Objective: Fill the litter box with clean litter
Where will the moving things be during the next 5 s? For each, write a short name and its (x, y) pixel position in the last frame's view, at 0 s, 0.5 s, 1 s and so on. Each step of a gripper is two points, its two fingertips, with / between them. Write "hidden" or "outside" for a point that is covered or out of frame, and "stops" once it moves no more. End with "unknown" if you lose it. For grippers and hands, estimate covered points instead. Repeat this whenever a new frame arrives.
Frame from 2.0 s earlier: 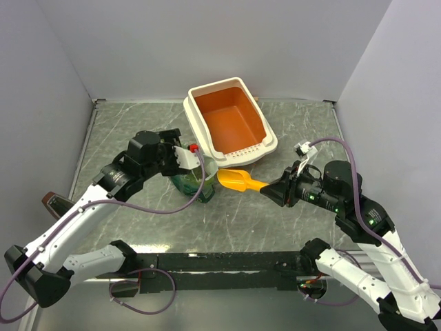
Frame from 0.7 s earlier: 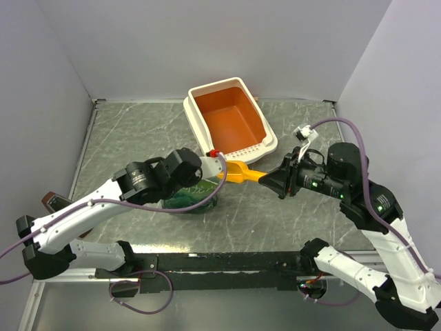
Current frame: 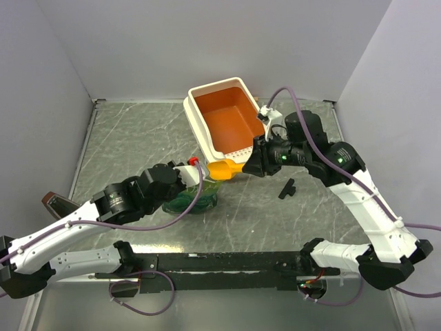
yellow plastic scoop: (227, 169) (227, 175) (221, 176) (212, 180) (209, 186) hidden hidden (209, 194) (218, 194) (227, 196) (232, 197)
green litter bag: (192, 196) (193, 197) (193, 197) (195, 194) (196, 194) (193, 199) (193, 199) (194, 199) (197, 199) (202, 200) (204, 200)
robot's left gripper: (177, 171)/(177, 171) (183, 170)/(183, 170) (181, 168)/(181, 168) (179, 170)/(179, 170) (182, 173)/(182, 173) (183, 179)/(183, 179) (184, 179)/(184, 179) (184, 179)/(184, 179) (185, 178)/(185, 178) (196, 180)/(196, 180) (202, 183)/(202, 183)
robot's right gripper: (243, 169)/(247, 166) (244, 175)/(248, 172) (235, 174)/(239, 171) (221, 176)/(225, 174) (213, 184)/(217, 184) (205, 195)/(207, 195) (208, 197)/(210, 197) (222, 195)/(223, 195) (237, 193)/(238, 193) (247, 197)/(248, 198) (249, 199)/(250, 200)

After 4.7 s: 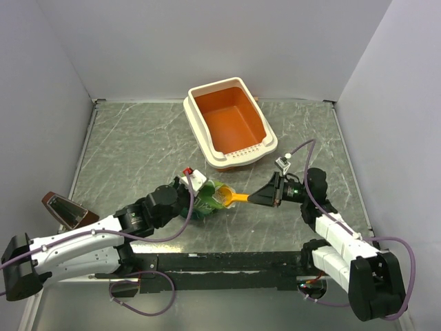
yellow plastic scoop: (230, 197) (232, 197) (234, 198) (236, 199) (238, 202) (239, 202) (241, 204) (243, 206) (243, 206) (243, 206) (240, 201)
robot's right gripper: (248, 198)/(248, 199) (250, 199)/(251, 200) (253, 198)/(254, 199) (255, 204)/(255, 206) (256, 207)/(256, 208) (258, 209)/(259, 211) (260, 212)/(261, 213) (262, 213)/(263, 215) (265, 215)/(266, 217) (266, 215)/(267, 217) (268, 212)/(268, 214)

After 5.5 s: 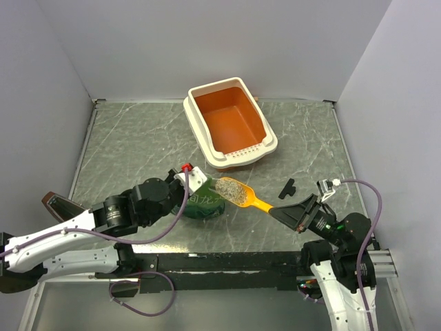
yellow plastic scoop: (240, 194) (246, 159) (248, 133) (243, 131) (237, 132) (243, 136) (243, 167) (239, 183) (221, 180) (210, 174) (208, 175)
green litter bag: (201, 199) (203, 197) (204, 198) (204, 199) (205, 199) (205, 199) (203, 197) (193, 195) (175, 198) (170, 204) (171, 205)
robot's left gripper: (194, 176)/(194, 176) (189, 175)/(189, 175) (191, 178)/(191, 178) (197, 181)/(197, 181) (197, 181)/(197, 181) (199, 182)/(199, 182) (191, 177)/(191, 177) (173, 169)/(173, 169) (154, 175)/(154, 175) (156, 186)/(156, 186) (165, 185)/(165, 185)
robot's right gripper: (269, 208)/(269, 209) (272, 174)/(272, 176) (265, 140)/(266, 143) (251, 125)/(254, 128) (238, 138)/(243, 137) (256, 136)/(262, 135) (261, 180)/(265, 179) (265, 189)/(269, 187) (242, 178)/(246, 176) (232, 169)/(236, 167) (230, 171)/(234, 170)

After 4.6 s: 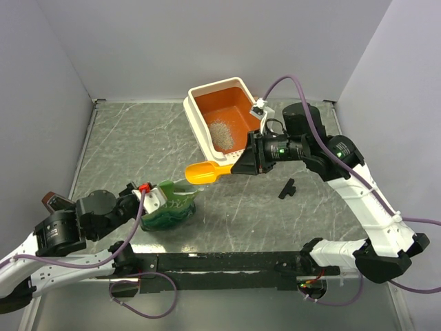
yellow plastic scoop: (208, 172) (208, 177) (205, 186) (198, 194) hidden hidden (201, 200) (212, 195) (219, 194) (222, 194) (222, 181)
green litter bag: (170, 205) (172, 205) (173, 207) (175, 208) (175, 208) (176, 207) (179, 207) stops
robot's left gripper: (157, 186)/(157, 186) (167, 184)/(167, 184) (177, 187)/(177, 187) (184, 193)/(184, 193) (179, 189)/(179, 189) (182, 191)/(182, 191) (187, 195)/(187, 195) (188, 193)/(188, 193) (186, 190)/(186, 190) (183, 188)/(183, 188) (175, 181)/(175, 181)
robot's right gripper: (232, 169)/(235, 168) (229, 172)/(233, 170) (220, 178)/(224, 176) (200, 190)/(203, 189) (188, 198)/(192, 197) (197, 201)/(199, 202) (219, 194)/(219, 196) (233, 191)/(232, 193) (241, 191)/(241, 192) (247, 194)/(247, 195) (250, 194)/(249, 196)

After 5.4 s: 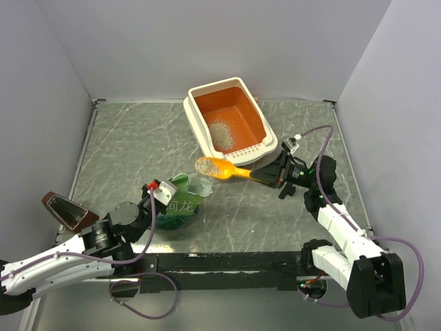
yellow plastic scoop: (222, 169) (230, 130) (242, 118) (242, 116) (237, 126) (233, 146) (219, 178) (208, 183) (199, 189) (195, 194) hidden
robot's right gripper: (250, 173)/(250, 175) (250, 138)/(250, 141) (255, 115)/(257, 118) (248, 122)/(253, 124) (248, 129)/(253, 129) (252, 156)/(256, 154) (242, 179)/(245, 177) (228, 182)/(232, 181) (209, 185)/(213, 184) (190, 197)/(194, 196) (195, 203)/(197, 202)

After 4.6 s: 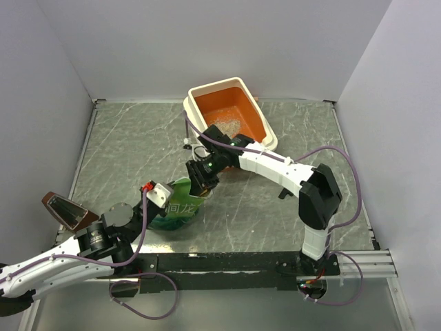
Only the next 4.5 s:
yellow plastic scoop: (194, 196) hidden hidden (210, 198) (219, 198) (222, 200) (222, 200) (221, 197) (225, 169) (230, 135)
robot's left gripper: (175, 182)/(175, 182) (180, 187)/(180, 187) (183, 188)/(183, 188) (185, 189)/(185, 189) (188, 191)/(188, 191) (188, 191)/(188, 191) (186, 190)/(186, 190) (180, 186)/(180, 186) (173, 183)/(173, 183) (172, 183)/(172, 183)
robot's right gripper: (190, 200)/(194, 199) (197, 203)/(199, 203) (210, 202)/(211, 203) (230, 195)/(230, 196) (242, 200)/(242, 201) (246, 205)/(246, 206) (247, 204)/(246, 205) (249, 204)/(248, 204) (249, 185)/(249, 186) (249, 147)/(249, 150)

